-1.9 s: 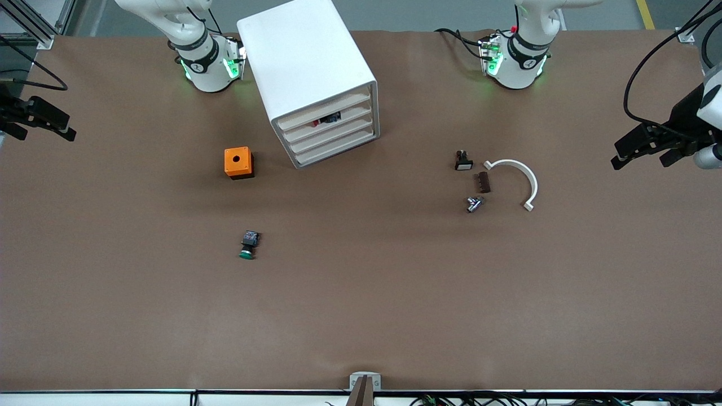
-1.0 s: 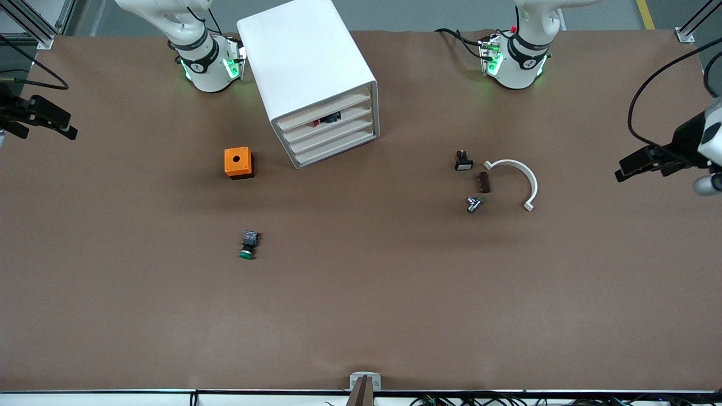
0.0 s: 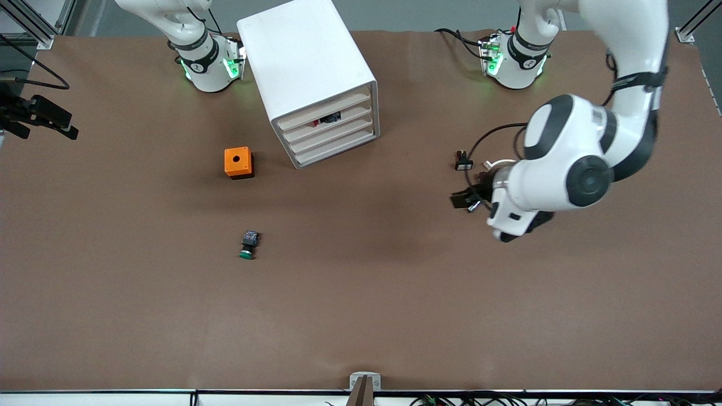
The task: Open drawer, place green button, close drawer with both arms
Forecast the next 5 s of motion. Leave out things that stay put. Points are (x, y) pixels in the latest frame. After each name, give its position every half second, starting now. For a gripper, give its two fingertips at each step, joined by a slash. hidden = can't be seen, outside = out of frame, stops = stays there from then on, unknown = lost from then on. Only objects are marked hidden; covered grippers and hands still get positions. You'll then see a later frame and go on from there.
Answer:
white drawer: (320, 114) (320, 114) (320, 114) (320, 114) (320, 114) (320, 114) (320, 114) (323, 120) (332, 137) (341, 152) (340, 152)
robot's left gripper: (457, 197)/(488, 181) (388, 191)/(407, 164) (372, 179)/(380, 151) (366, 162)/(367, 139) (360, 145)/(360, 130) (351, 132)/(351, 121) (347, 120)/(347, 115) (348, 121)/(348, 119) (357, 137)/(357, 135) (369, 159)/(369, 157) (368, 172)/(369, 160)

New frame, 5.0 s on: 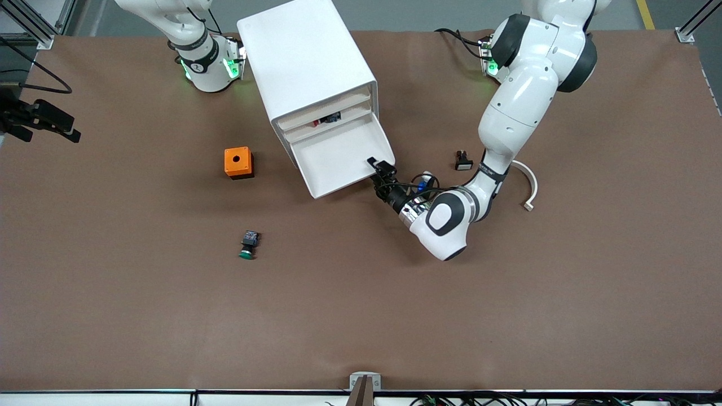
robot's left gripper: (368, 170)/(369, 159) (367, 195)/(380, 169) (381, 223)/(401, 198) (398, 249)/(421, 228) (419, 266)/(445, 247) (431, 275)/(457, 254) (441, 278)/(462, 252) (447, 276)/(468, 250) stops
robot's right gripper: (32, 138)/(77, 138) (41, 150)/(85, 151) (55, 171)/(97, 172) (66, 183)/(106, 185) (86, 192)/(123, 195) (114, 202)/(150, 207) (176, 220)/(209, 228) (197, 226)/(227, 234) (219, 229)/(248, 237) (233, 231)/(261, 238) (238, 231)/(266, 238)

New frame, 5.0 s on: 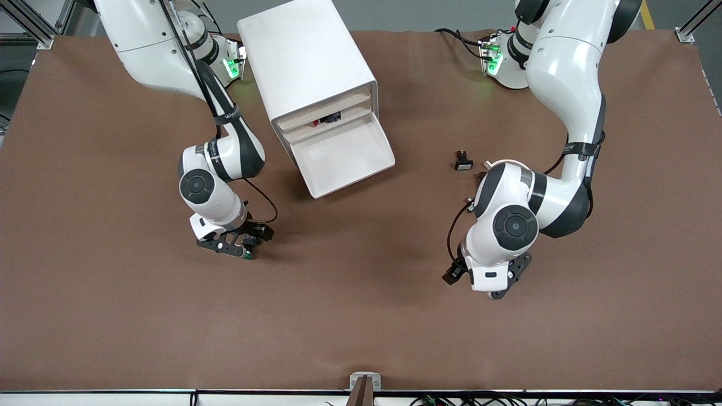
green push button: (249, 245) (249, 245) (249, 245) (249, 245) (247, 245) (246, 242) (267, 228) (292, 204) (317, 182) (329, 172) (336, 171)
robot's right gripper: (238, 231)/(266, 238) (238, 233)/(265, 240) (236, 235)/(263, 242) (241, 237)/(258, 242) (243, 238)/(255, 241) (241, 232)/(253, 237) (270, 216)/(281, 223) (293, 195)/(303, 204) (324, 171)/(333, 180) (333, 162)/(342, 172) (340, 161)/(348, 171)

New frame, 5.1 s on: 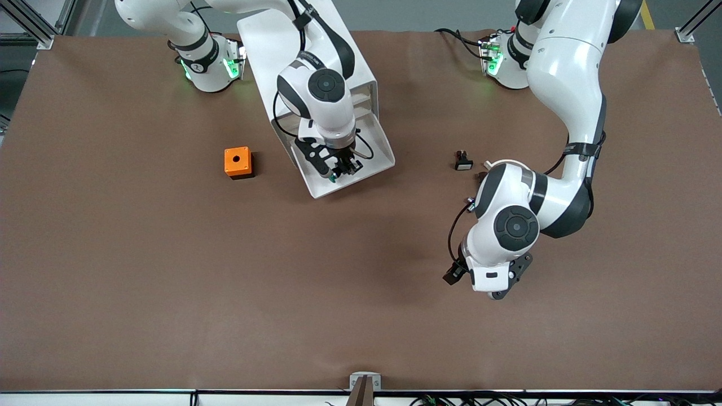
robot's left gripper: (451, 274)/(472, 249) (450, 274)/(472, 248) (450, 274)/(471, 248) (446, 272)/(467, 247) (445, 272)/(467, 247) (445, 272)/(467, 247) (445, 271)/(466, 247) (444, 271)/(466, 246) (443, 270)/(464, 246) (412, 254)/(437, 232) (373, 224)/(401, 208)
robot's right gripper: (342, 162)/(350, 171) (346, 164)/(354, 173) (346, 163)/(354, 173) (348, 162)/(355, 172) (352, 160)/(359, 170) (354, 159)/(361, 170) (352, 156)/(364, 173) (350, 154)/(367, 177) (317, 164)/(338, 187) (250, 165)/(279, 185) (161, 171)/(196, 184)

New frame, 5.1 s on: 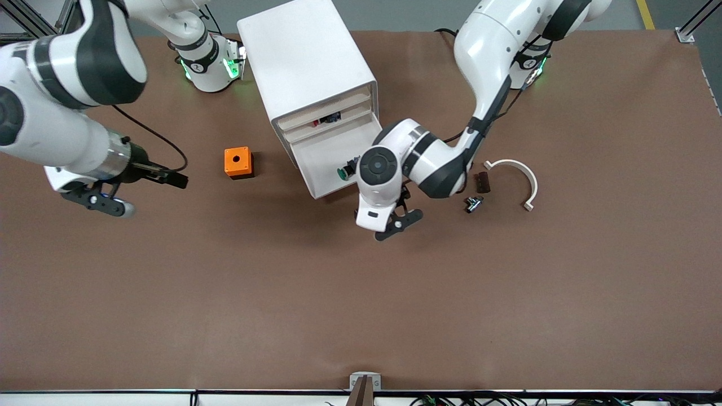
white drawer: (340, 152) (339, 152) (337, 150) (329, 131) (321, 116) stops
green push button: (351, 168) hidden hidden hidden hidden hidden hidden (332, 131) stops
robot's left gripper: (368, 219)/(396, 204) (350, 201)/(378, 189) (337, 193)/(365, 182) (327, 182)/(353, 169) (316, 165)/(341, 152) (312, 156)/(336, 142) (312, 156)/(336, 142) (317, 172)/(341, 156) (338, 198)/(366, 180) (441, 190)/(477, 175) (559, 179)/(598, 172)
robot's right gripper: (148, 171)/(183, 183) (91, 175)/(129, 179) (64, 176)/(103, 178) (48, 173)/(91, 173) (44, 173)/(87, 173) (34, 171)/(78, 171) (34, 171)/(77, 171) (22, 171)/(67, 171) (25, 164)/(70, 164) (26, 160)/(71, 159) (24, 152)/(70, 151)

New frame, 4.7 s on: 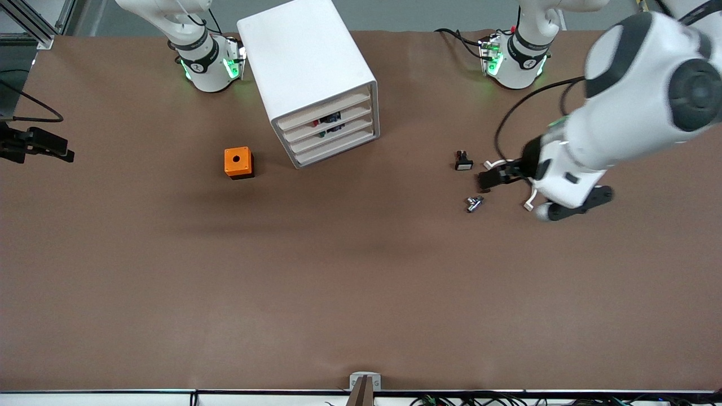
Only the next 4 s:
robot's left gripper: (483, 184)/(520, 173) (579, 175)/(617, 170) (588, 164)/(628, 160) (601, 168)/(641, 166) (621, 165)/(665, 163) (618, 180)/(664, 178) (618, 180)/(665, 178) (622, 171)/(669, 169) (624, 170)/(671, 168)
robot's right gripper: (25, 159)/(71, 157) (26, 151)/(72, 149) (28, 154)/(75, 150) (33, 151)/(79, 147) (31, 151)/(77, 147) (22, 147)/(70, 143) (28, 142)/(75, 138) stops

